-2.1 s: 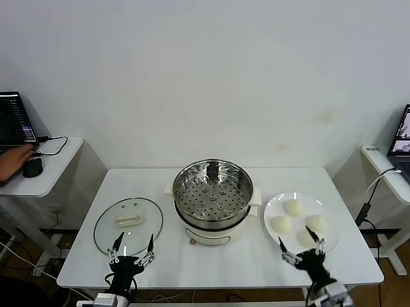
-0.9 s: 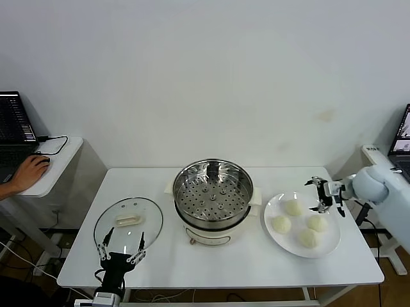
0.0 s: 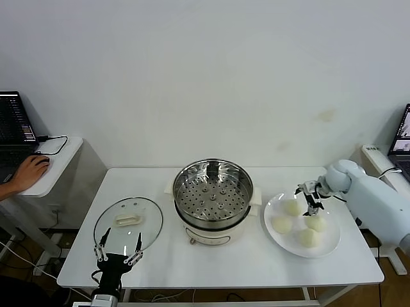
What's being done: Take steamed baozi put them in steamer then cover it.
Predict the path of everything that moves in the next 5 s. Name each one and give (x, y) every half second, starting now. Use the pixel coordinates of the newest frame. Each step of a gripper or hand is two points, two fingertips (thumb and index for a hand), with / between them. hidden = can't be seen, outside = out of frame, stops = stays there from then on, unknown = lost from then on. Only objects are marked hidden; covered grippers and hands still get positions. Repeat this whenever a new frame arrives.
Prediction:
white baozi: (293, 207) (293, 207) (293, 207) (292, 207) (273, 179) (254, 151) (226, 159) (214, 173) (213, 179) stops
robot's left gripper: (110, 230)/(140, 234) (111, 231)/(141, 236) (112, 231)/(141, 236) (112, 230)/(142, 234) (112, 228)/(142, 233) (110, 226)/(141, 231) (103, 224)/(134, 228) (100, 224)/(131, 227) (101, 223)/(132, 227) (101, 220)/(133, 224) (100, 217)/(132, 221)
robot's right gripper: (296, 195)/(303, 215) (294, 198)/(301, 217) (293, 201)/(299, 216) (292, 200)/(297, 214) (287, 174)/(293, 188) (250, 141)/(257, 155) (213, 156)/(225, 168) (209, 171)/(223, 179) (204, 173)/(224, 181) (218, 150)/(236, 166) (273, 159)/(283, 182)

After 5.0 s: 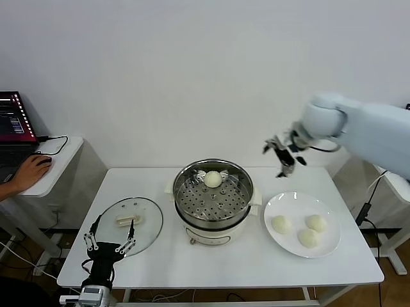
white baozi: (281, 224) (281, 224) (281, 224) (281, 224) (283, 221) (284, 219) (256, 198) (228, 178) (208, 177) (194, 191) (191, 194)
human hand: (31, 158)/(45, 155) (29, 159)/(42, 156) (29, 159)/(43, 155) (28, 158)/(41, 155) (27, 158)/(40, 156) (26, 159)/(39, 156) (15, 159)/(25, 157) (4, 160)/(12, 158) (1, 159)/(9, 157) (2, 158)/(13, 155) (0, 157)/(9, 154)
robot's right gripper: (273, 159)/(283, 182) (294, 190)/(302, 214) (291, 207)/(298, 229) (283, 215)/(289, 236) (280, 217)/(284, 233) (284, 212)/(288, 226) (279, 171)/(281, 187) (231, 159)/(232, 175) (200, 175)/(200, 190) (193, 183)/(193, 202) (209, 168)/(211, 190)

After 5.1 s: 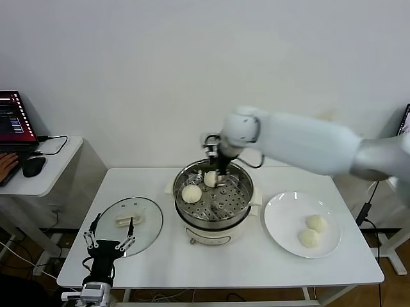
white baozi: (309, 238) (309, 238) (309, 238) (309, 238) (309, 238) (304, 232) (280, 208) (255, 185) (231, 180) (211, 199) (209, 205)
human hand: (0, 157)/(8, 153) (0, 158)/(9, 155) (7, 159)/(18, 156) (20, 159)/(31, 156) (30, 159)/(42, 157) (30, 159)/(43, 156) (29, 159)/(41, 155) stops
robot's right gripper: (219, 165)/(222, 188) (279, 179)/(287, 203) (308, 209)/(318, 233) (313, 223)/(322, 246) (309, 229)/(316, 250) (307, 231)/(312, 245) (304, 210)/(308, 225) (269, 162)/(274, 177) (220, 177)/(230, 191) (202, 198)/(217, 207) (201, 203)/(221, 213)

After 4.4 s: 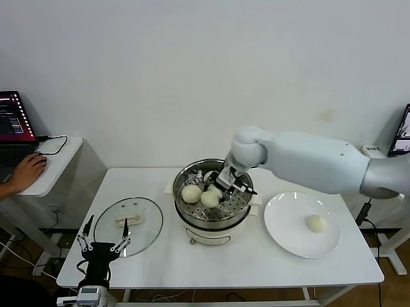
white baozi: (211, 198) (210, 204) (209, 208) stops
white baozi: (316, 223) (316, 223) (316, 223) (316, 223) (316, 223) (316, 223) (316, 223) (316, 223) (315, 215) (297, 185) (253, 168)
robot's right gripper: (205, 194)/(218, 204) (202, 204)/(220, 212) (207, 188)/(229, 201) (256, 171)/(268, 194) (306, 193)/(312, 217) (326, 208)/(332, 231) (322, 212)/(327, 234) (317, 217)/(320, 234) (318, 212)/(321, 227) (298, 173)/(301, 189) (250, 160)/(250, 177)

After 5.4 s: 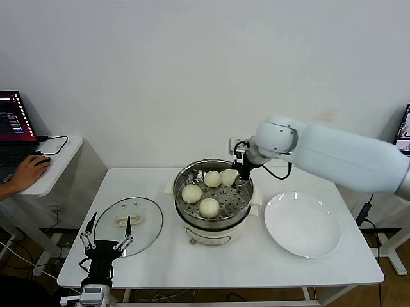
white baozi: (230, 178) (232, 188) (233, 191) stops
robot's left gripper: (96, 215)/(129, 218) (96, 215)/(128, 218) (95, 216)/(128, 219) (97, 214)/(129, 218) (98, 218)/(130, 221) (98, 222)/(128, 229) (114, 221)/(128, 235) (121, 213)/(127, 228) (121, 204)/(126, 220) (121, 200)/(125, 215) (122, 200)/(125, 210)
robot's right gripper: (234, 172)/(234, 188) (237, 183)/(236, 198) (237, 179)/(236, 199) (237, 163)/(232, 186) (243, 150)/(227, 170) (290, 172)/(264, 183) (346, 211)/(315, 214) (382, 235)/(347, 233) (399, 249)/(362, 245) (400, 254)/(363, 249) (398, 255)/(361, 251)

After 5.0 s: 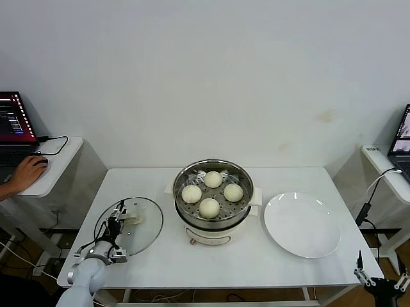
glass lid with cream handle: (128, 227) (124, 224) (108, 210) (135, 195) (172, 188) (200, 187) (210, 188) (212, 188) stops
robot's left gripper: (122, 200)/(125, 210) (121, 203)/(122, 205) (102, 188)/(103, 189) (114, 162)/(115, 164) (170, 162)/(171, 164) (201, 160)/(201, 162) (209, 161)/(209, 163) (211, 163)/(211, 165) (212, 166)/(212, 168) (212, 163)/(212, 165) (212, 162)/(212, 164)
robot's right gripper: (398, 255)/(361, 251) (392, 255)/(356, 251) (384, 249)/(349, 248) (370, 246)/(336, 245) (355, 247)/(323, 247) (343, 251)/(313, 252) (340, 255)/(310, 255) (337, 256)/(308, 257) (335, 256)/(306, 258) stops

